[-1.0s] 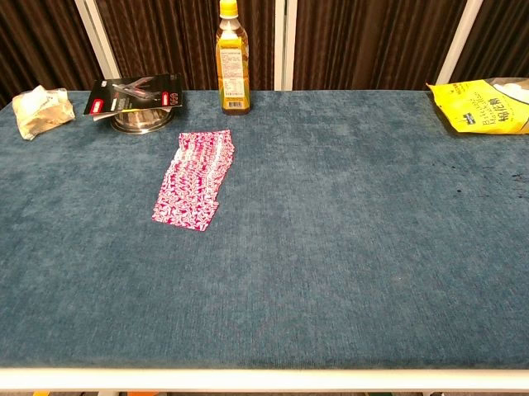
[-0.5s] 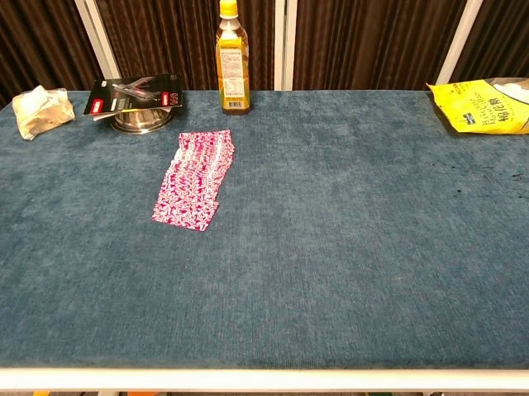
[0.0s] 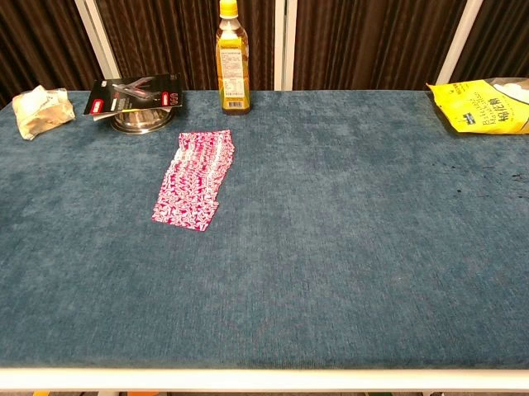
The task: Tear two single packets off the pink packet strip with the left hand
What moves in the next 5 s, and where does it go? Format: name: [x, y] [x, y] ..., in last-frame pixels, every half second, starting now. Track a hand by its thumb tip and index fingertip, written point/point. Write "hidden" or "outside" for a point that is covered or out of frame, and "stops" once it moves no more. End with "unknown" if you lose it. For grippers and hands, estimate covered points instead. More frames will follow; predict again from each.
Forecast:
pink patterned packet: [185, 211] [185, 211] [185, 211] [184, 211] [168, 219] [130, 224] [111, 222] stops
pink patterned packet: [184, 200] [184, 200] [184, 200] [184, 200] [184, 200] [184, 200] [184, 200] [184, 200] [184, 200] [190, 211] [207, 229]
left robot hand: outside outside [99, 224]/[147, 189] [135, 231]/[177, 203] [132, 241]/[174, 216] [86, 241]/[130, 216] [30, 210]/[73, 183] [107, 214]/[151, 186] [138, 219]/[179, 197] [152, 236]/[193, 213] [175, 264]/[221, 239]

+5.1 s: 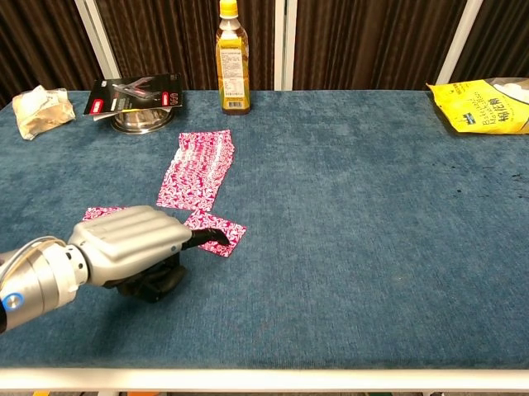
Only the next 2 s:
pink patterned packet: [211, 233] [211, 233] [220, 246] [230, 260] [233, 263]
left robot hand: [181, 270]/[227, 244] [175, 244]/[219, 219] [173, 270]/[218, 243] [175, 263]/[223, 235] [75, 194]/[103, 162]

